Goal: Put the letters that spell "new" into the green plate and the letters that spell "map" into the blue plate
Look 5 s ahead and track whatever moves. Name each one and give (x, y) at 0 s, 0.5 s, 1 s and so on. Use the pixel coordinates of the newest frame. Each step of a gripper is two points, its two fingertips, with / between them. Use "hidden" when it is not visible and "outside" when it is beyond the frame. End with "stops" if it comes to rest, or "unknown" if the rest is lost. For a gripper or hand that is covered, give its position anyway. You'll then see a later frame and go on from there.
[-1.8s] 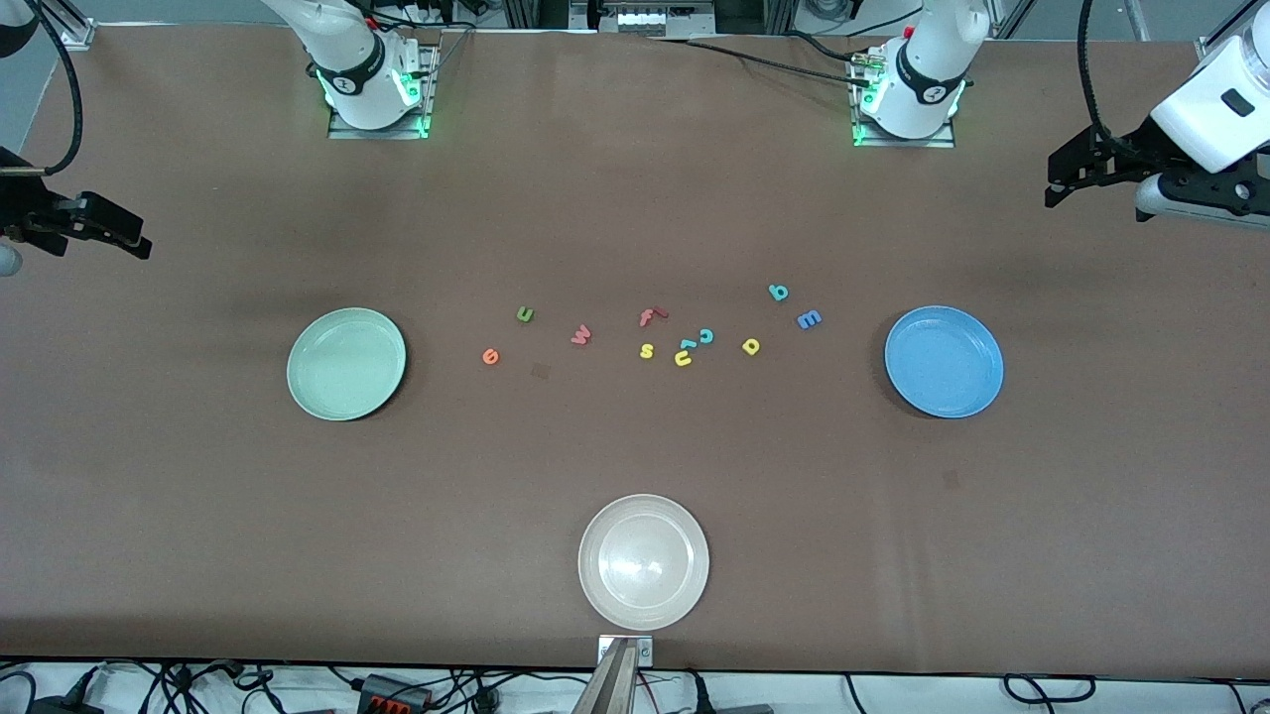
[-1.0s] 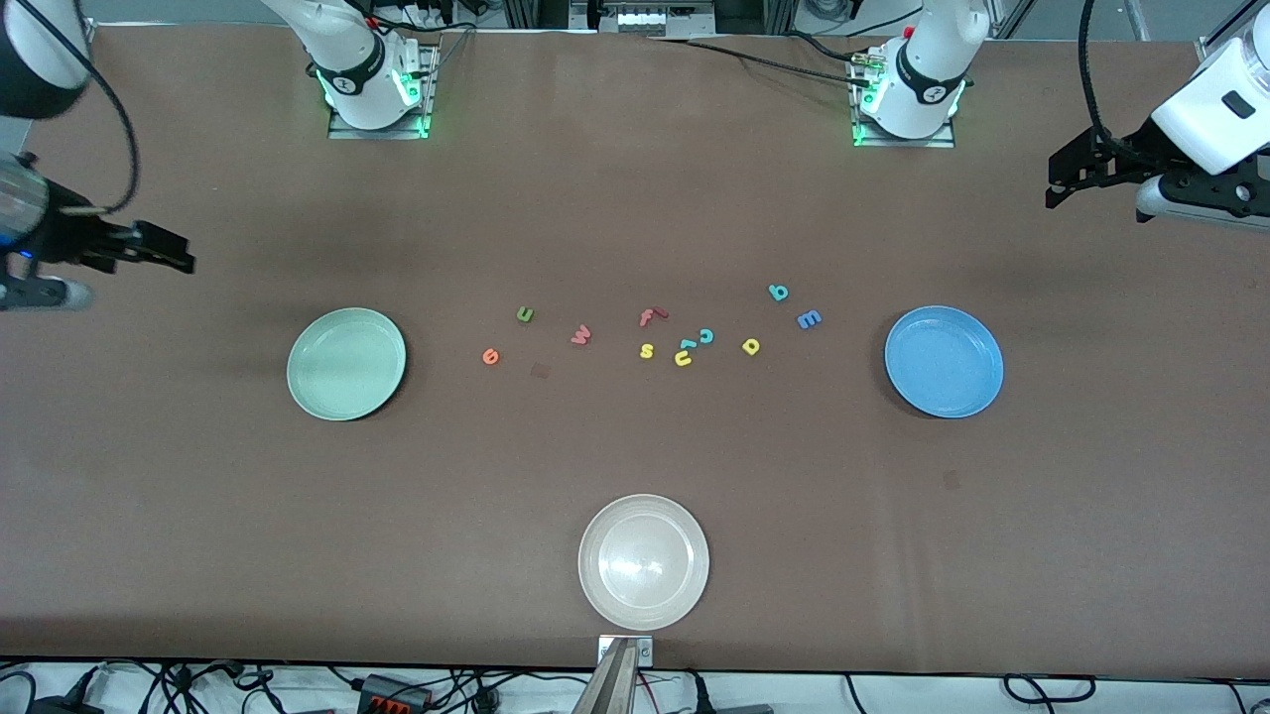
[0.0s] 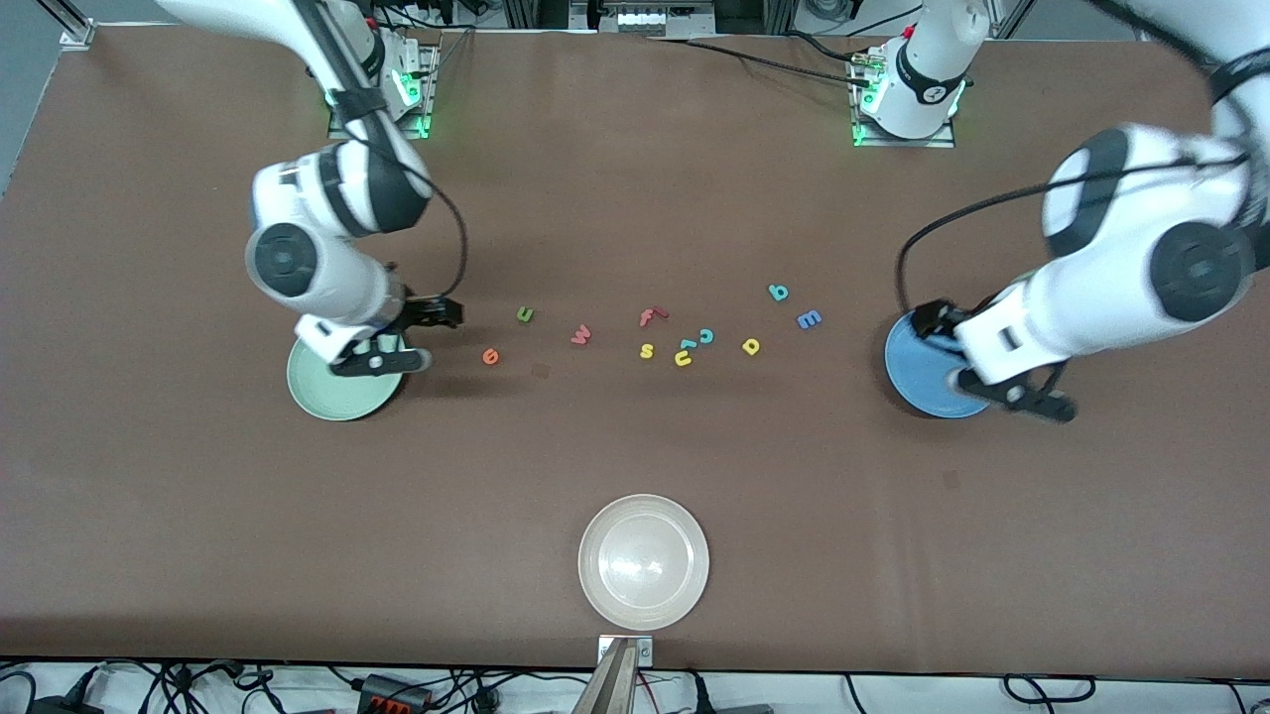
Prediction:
green letter n: (524, 313) hidden hidden hidden (524, 313) (524, 313) hidden hidden hidden hidden (365, 359)
robot's left gripper: (924, 330)/(990, 349) (824, 372)/(877, 400) (761, 349)/(806, 379) (730, 324)/(766, 359) (742, 331)/(767, 359) (747, 337)/(762, 354) (754, 347)/(764, 358) (865, 343)/(878, 352) (931, 346)/(945, 353) (919, 342)/(944, 353) (833, 312)/(876, 347)
robot's right gripper: (395, 328)/(450, 323) (471, 315)/(519, 322) (505, 314)/(543, 325) (511, 316)/(543, 326) (518, 313)/(545, 323) (520, 314)/(540, 322) (512, 325)/(524, 330) (406, 355)/(419, 359) (350, 359)/(364, 362) (348, 362)/(375, 367) (355, 373)/(409, 376)

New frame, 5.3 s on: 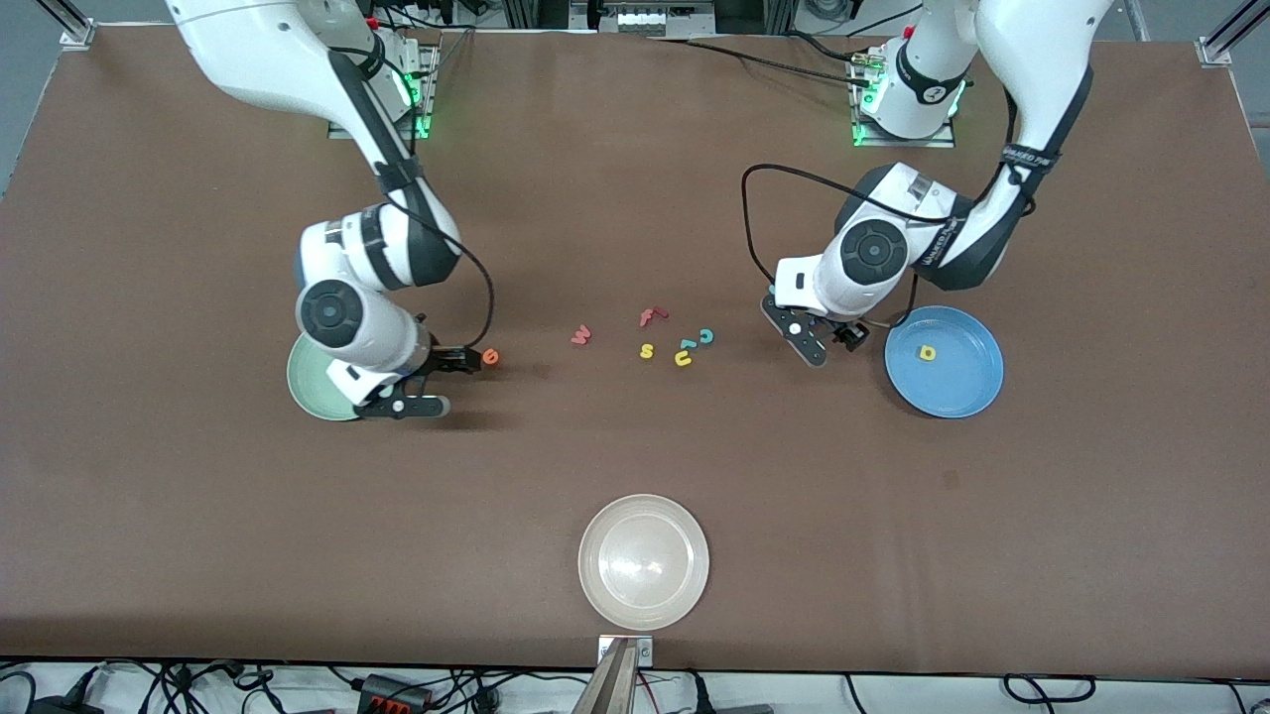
orange letter e: (490, 357) hidden hidden hidden hidden hidden hidden hidden hidden hidden (331, 363)
blue letter m: hidden hidden hidden (808, 319) hidden hidden hidden (947, 353) stops
robot's left gripper: (801, 298)/(837, 337) (803, 299)/(822, 323) (806, 305)/(822, 329) (804, 312)/(815, 328) (831, 330)/(840, 342) (925, 344)/(938, 354) (947, 346)/(962, 356) (933, 328)/(977, 357) (833, 308)/(889, 320) (768, 298)/(819, 293) (756, 292)/(799, 286)
robot's right gripper: (414, 369)/(467, 369) (463, 359)/(513, 367) (476, 361)/(515, 369) (480, 361)/(510, 368) (484, 360)/(501, 364) (471, 359)/(486, 363) (367, 368)/(382, 370) (339, 361)/(354, 363) (317, 363)/(337, 365) (319, 378)/(370, 378) (443, 357)/(495, 360)

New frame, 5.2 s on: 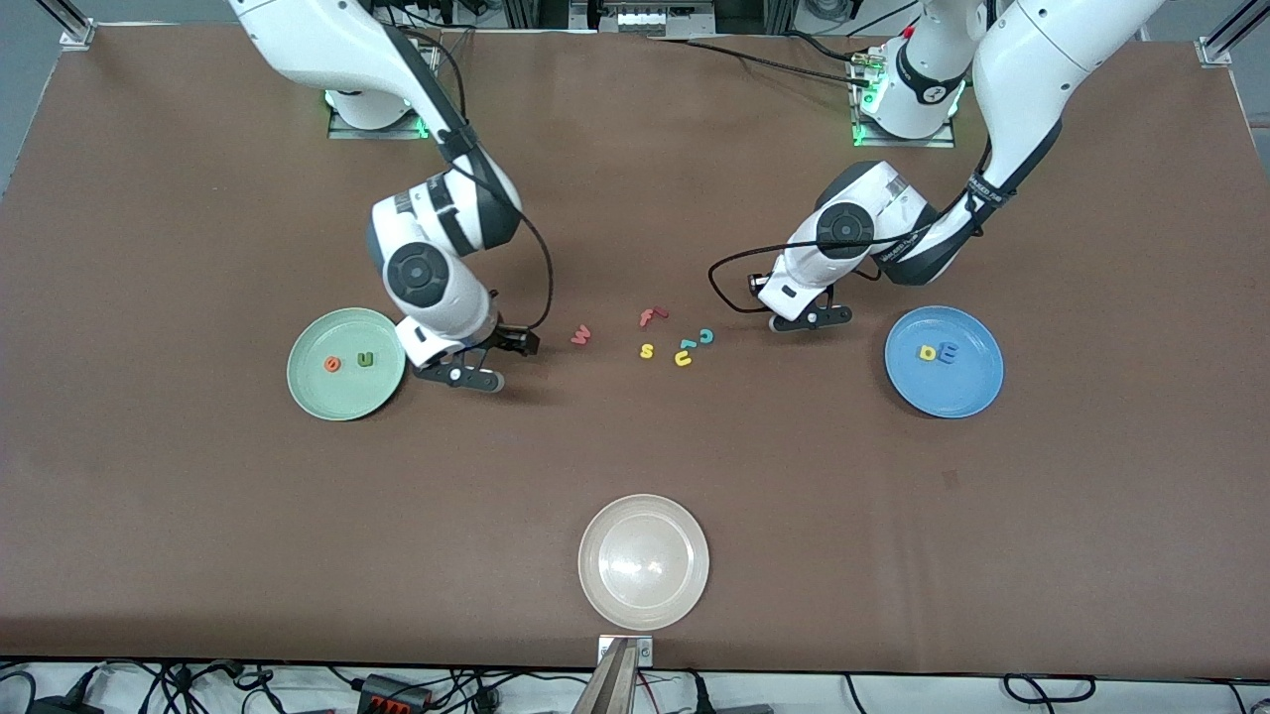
red letter w: (581, 335) (581, 335) hidden (581, 335) (581, 335) hidden hidden hidden hidden hidden (343, 347)
robot's left gripper: (763, 292)/(792, 288) (769, 293)/(789, 290) (774, 298)/(788, 296) (846, 329)/(863, 329) (929, 364)/(946, 366) (919, 376)/(966, 382) (920, 374)/(987, 384) (913, 339)/(985, 350) (953, 319)/(1027, 321) (1047, 286)/(1126, 284) (1058, 279)/(1137, 278)
robot's right gripper: (474, 341)/(525, 351) (547, 316)/(582, 333) (555, 326)/(585, 342) (569, 329)/(596, 342) (573, 331)/(593, 341) (575, 335)/(587, 341) (492, 340)/(506, 345) (358, 347)/(373, 349) (322, 340)/(336, 341) (332, 341)/(347, 343) (307, 348)/(356, 353)

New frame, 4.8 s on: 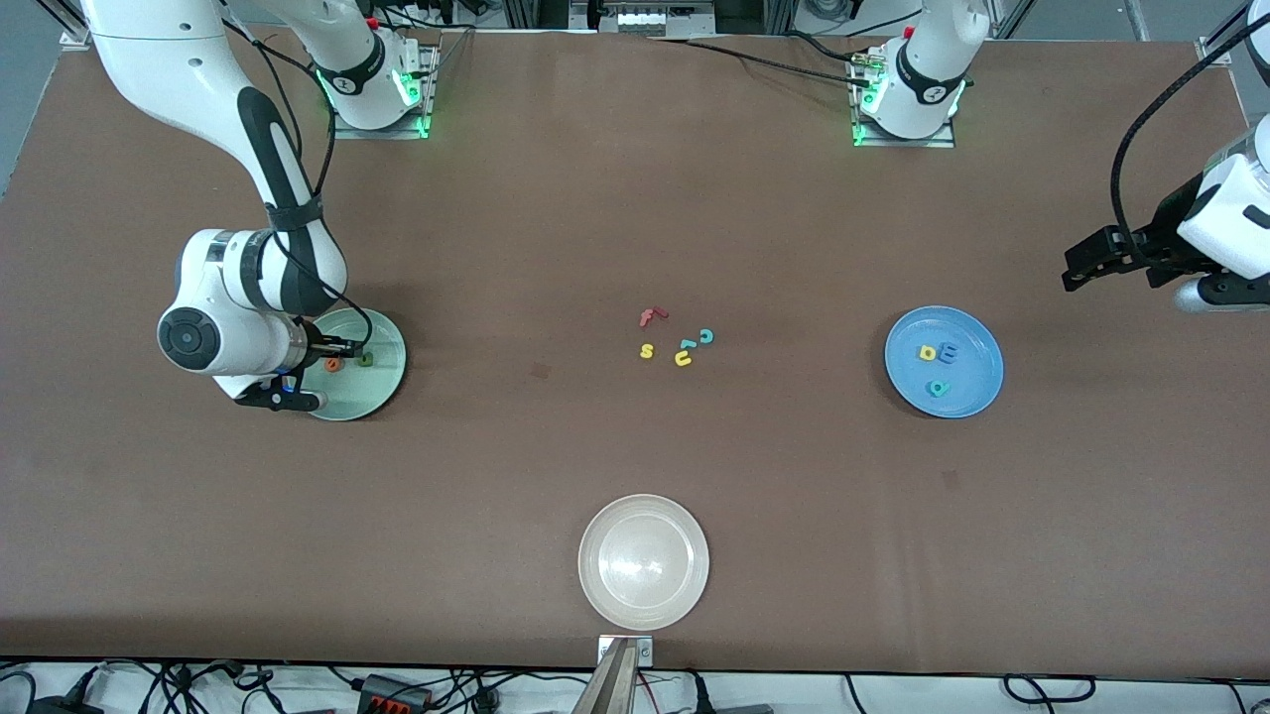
robot's left gripper: (1068, 284)/(1146, 281) (1047, 271)/(1127, 277) (1046, 257)/(1126, 266) stops
robot's right gripper: (321, 344)/(356, 348) (290, 349)/(344, 355) (228, 360)/(286, 368) (110, 315)/(177, 323) (42, 284)/(114, 296) (21, 264)/(99, 271) (50, 241)/(124, 248) (55, 230)/(129, 237) stops

